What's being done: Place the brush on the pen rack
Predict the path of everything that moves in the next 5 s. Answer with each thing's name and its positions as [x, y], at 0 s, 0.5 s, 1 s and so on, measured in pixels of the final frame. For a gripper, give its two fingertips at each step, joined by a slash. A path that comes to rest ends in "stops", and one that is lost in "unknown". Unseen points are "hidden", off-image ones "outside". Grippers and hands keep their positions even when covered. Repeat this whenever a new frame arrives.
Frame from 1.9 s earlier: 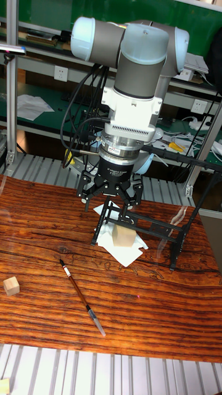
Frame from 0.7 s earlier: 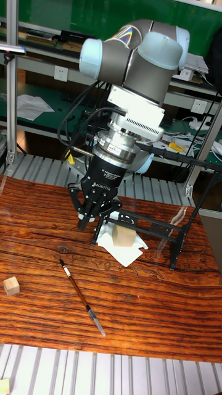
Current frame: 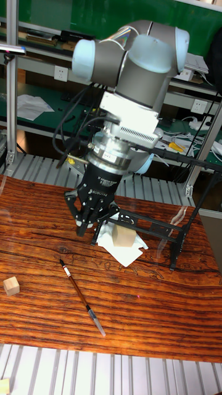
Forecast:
black two-finger gripper: [79, 235]/[82, 236] [79, 245]/[82, 245] [79, 252]/[82, 252] [77, 260]/[80, 260] [75, 267]/[78, 267] [72, 271]/[81, 269] [69, 275]/[83, 272] [67, 279]/[85, 274] [67, 285]/[85, 281] [68, 290]/[85, 286] [69, 293]/[85, 289]

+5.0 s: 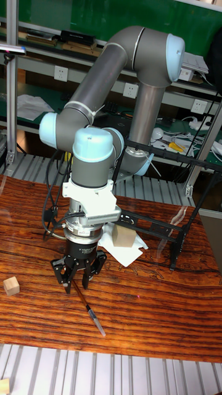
brown calligraphy brush with clear cap: [83, 297] [83, 297] [83, 297] [83, 297] [83, 297] [83, 298] [83, 299] [83, 297] [84, 293] [81, 293] [76, 294]
black two-finger gripper: [69, 293]/[85, 289] [70, 294]/[85, 290] [70, 295]/[85, 292] [73, 296]/[84, 293] [75, 296]/[83, 294] [77, 296]/[83, 294] [78, 295]/[84, 294] [80, 293]/[84, 292] [80, 289]/[85, 287] [77, 288]/[82, 287] [72, 288]/[78, 287]

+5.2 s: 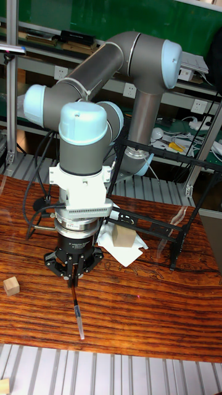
brown calligraphy brush with clear cap: [74, 294] [79, 288] [84, 282] [90, 275] [101, 262] [111, 252] [122, 241] [129, 233] [135, 226] [138, 223] [141, 218]
black two-finger gripper: [70, 287]/[76, 287] [77, 281]/[82, 281] [83, 275]/[89, 276] [90, 268]/[95, 269] [100, 257]/[104, 259] [110, 250]/[114, 251] [121, 239]/[125, 241] [128, 232]/[132, 233] [134, 224]/[138, 226] [136, 221]/[140, 222] [140, 216]/[144, 217]

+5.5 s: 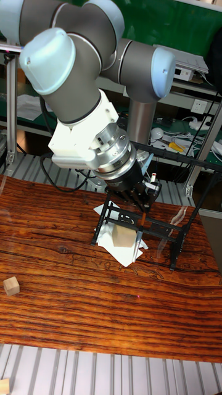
brown calligraphy brush with clear cap: [145, 213] [145, 213] [145, 212] [144, 212] [143, 213] [145, 212] [148, 211] [151, 209] [152, 209] stops
black two-finger gripper: [143, 212]/[147, 213] [144, 211]/[148, 212] [144, 210]/[148, 211] [143, 210]/[147, 212] [142, 211]/[146, 212] [143, 210]/[148, 211] [146, 209]/[151, 210] [149, 207]/[154, 208] [150, 208]/[154, 209] stops

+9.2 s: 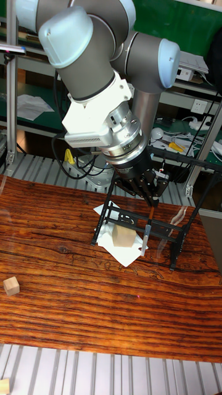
brown calligraphy brush with clear cap: [153, 208] [152, 208] [152, 208] [152, 208] [151, 208] [151, 208] [150, 208] [149, 208] [147, 211] [145, 214] [134, 243]
black two-finger gripper: [151, 206]/[156, 207] [151, 207]/[155, 208] [150, 207]/[154, 208] [149, 207]/[154, 208] [149, 207]/[153, 208] [148, 207]/[153, 208] [148, 207]/[153, 208] [147, 207]/[152, 208] [145, 209]/[150, 210] [143, 212]/[148, 212] [140, 214]/[148, 215]

